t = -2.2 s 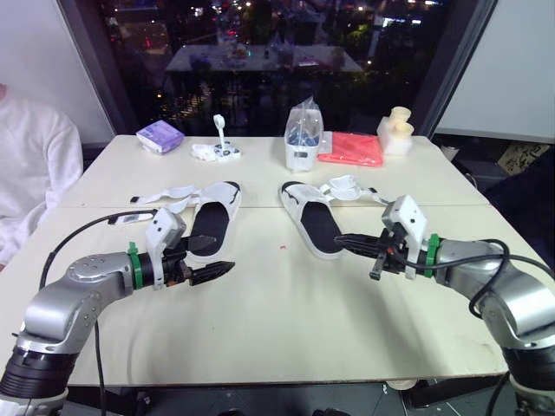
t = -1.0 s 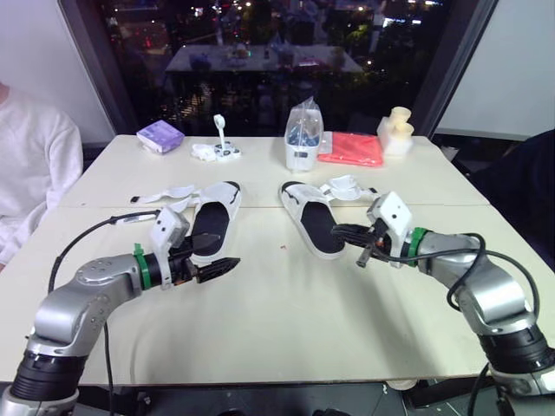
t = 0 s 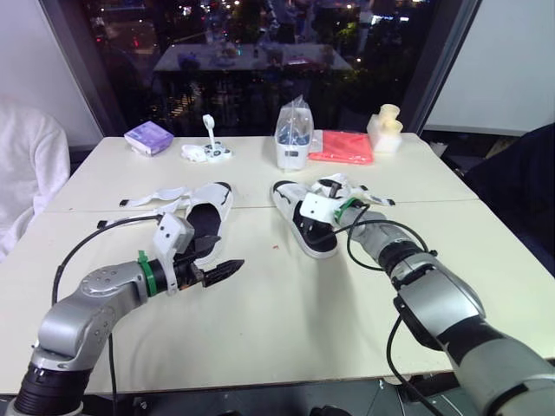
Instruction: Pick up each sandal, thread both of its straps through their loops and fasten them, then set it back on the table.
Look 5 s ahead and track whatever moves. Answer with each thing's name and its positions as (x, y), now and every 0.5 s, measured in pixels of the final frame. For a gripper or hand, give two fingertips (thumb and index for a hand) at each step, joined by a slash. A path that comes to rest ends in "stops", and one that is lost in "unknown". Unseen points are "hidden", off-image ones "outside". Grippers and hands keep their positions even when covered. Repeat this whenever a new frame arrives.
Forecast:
white sandal with black insole: (306, 216) (302, 213) (298, 223) (299, 270) (300, 300) (303, 302) (306, 303) stops
left gripper: (222, 237)/(245, 261) (219, 240)/(243, 263) (219, 239)/(243, 262) (223, 237)/(247, 261) (226, 238)/(249, 261) (230, 244)/(250, 273) (240, 264)/(251, 285) (254, 293)/(256, 297) (266, 306)/(266, 311) (272, 305)/(272, 310) (274, 305)/(274, 311)
right gripper: (300, 220)/(308, 236) (293, 220)/(299, 230) (292, 215)/(295, 229) (295, 250)/(300, 263) (298, 280)/(305, 289) (313, 263)/(318, 288) (331, 238)/(330, 278) (335, 226)/(326, 263) (332, 231)/(317, 258) (311, 238)/(302, 247) (294, 221)/(289, 222)

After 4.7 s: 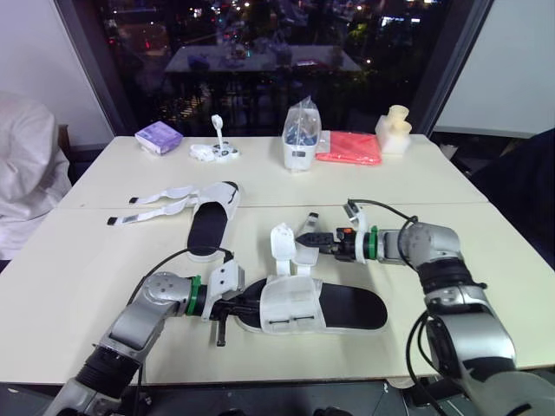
white sandal with black insole: (310, 303) (310, 303) (310, 302) (310, 301) (310, 301) (313, 305) (319, 308) stops
left gripper: (273, 305)/(273, 310) (275, 306)/(275, 311) (276, 306)/(276, 311) (277, 306)/(277, 311) (278, 306)/(278, 311) (280, 308)/(280, 313) (284, 309)/(284, 315) stops
right gripper: (299, 237)/(294, 240) (290, 210)/(285, 210) (288, 195)/(285, 193) (289, 238)/(291, 233) (303, 318)/(296, 303) (333, 363)/(313, 335) (366, 370)/(341, 339) (366, 351)/(349, 320) (393, 356)/(375, 324) (416, 358)/(398, 323) (412, 340)/(400, 311)

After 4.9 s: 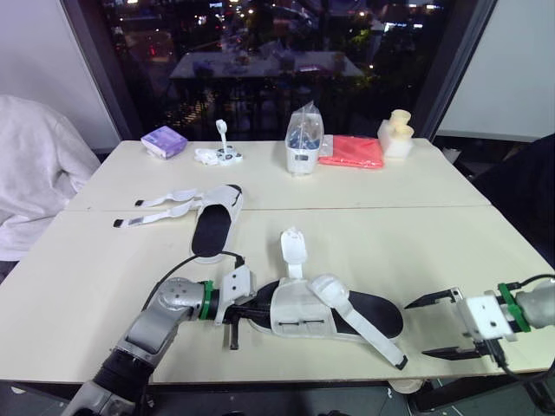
left gripper: (285, 309)/(285, 315) (286, 310)/(286, 315) (288, 311)/(288, 317) (289, 313)/(289, 318) (288, 314)/(288, 320) (289, 317)/(289, 322) stops
right gripper: (421, 353)/(404, 308) (376, 289)/(382, 327) (363, 320)/(369, 355) (357, 346)/(362, 380) (357, 361)/(360, 391) (340, 353)/(342, 380) (357, 354)/(359, 381) (338, 354)/(332, 378) (329, 332)/(323, 351) (323, 306)/(319, 317) (318, 279)/(314, 283)

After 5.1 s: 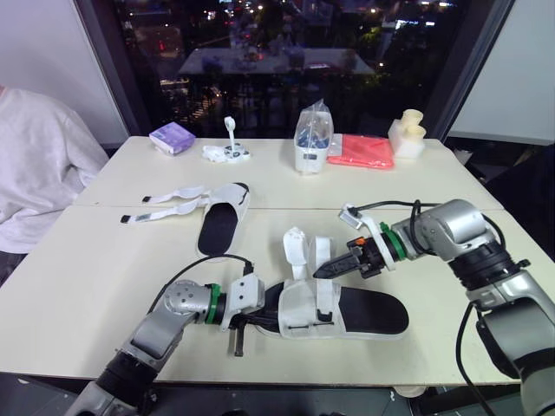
white sandal with black insole: (329, 308) (332, 312) (335, 315) (336, 316) (337, 316) (338, 316) (338, 316) (338, 316) (339, 316) (340, 317) (344, 319)
left gripper: (291, 319)/(291, 324) (292, 319)/(292, 325) (293, 320)/(293, 325) (294, 320)/(294, 325) (296, 320)/(296, 325) (297, 319)/(297, 324) (299, 318)/(299, 324) (299, 319)/(299, 324) (300, 320)/(300, 325) (302, 322)/(302, 327) (306, 326)/(306, 331)
right gripper: (317, 274)/(313, 276) (314, 285)/(310, 288) (312, 297)/(309, 300) (316, 313)/(313, 316) (320, 327)/(316, 333) (326, 337)/(317, 355) (331, 347)/(319, 377) (333, 364)/(322, 391) (334, 385)/(327, 400) (335, 385)/(331, 391) (338, 352)/(333, 357)
human hand: outside outside outside outside outside outside outside outside outside (0, 237)/(1, 254) (0, 264)/(2, 277)

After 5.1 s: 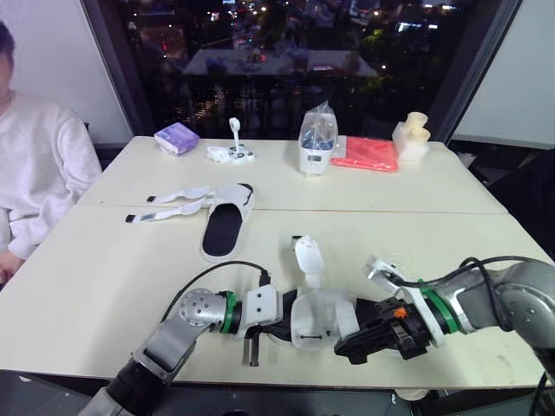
right gripper: (338, 346)/(334, 350) (321, 295)/(317, 296) (320, 258)/(315, 257) (322, 261)/(317, 260) (324, 264)/(320, 263) (328, 255)/(325, 254) (327, 247)/(323, 246) (332, 271)/(328, 270) (341, 272)/(338, 271) (352, 264)/(349, 266) (326, 255)/(321, 257)

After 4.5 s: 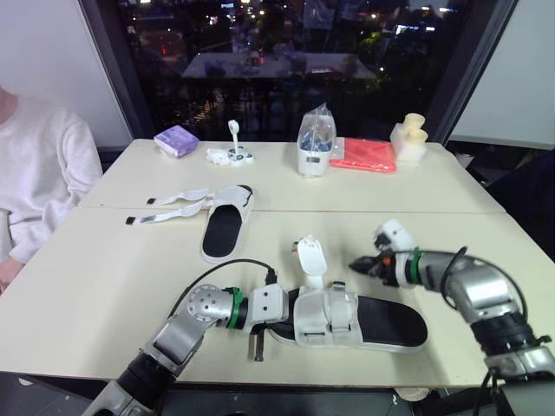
right gripper: (352, 264)/(349, 266) (326, 255)/(321, 257) (300, 246)/(293, 247) (274, 237)/(265, 237) (281, 232)/(274, 232) (287, 226)/(282, 226) (300, 264)/(296, 259) (310, 323)/(302, 304) (337, 388)/(318, 356) (383, 401)/(368, 373) (355, 357)/(359, 404)

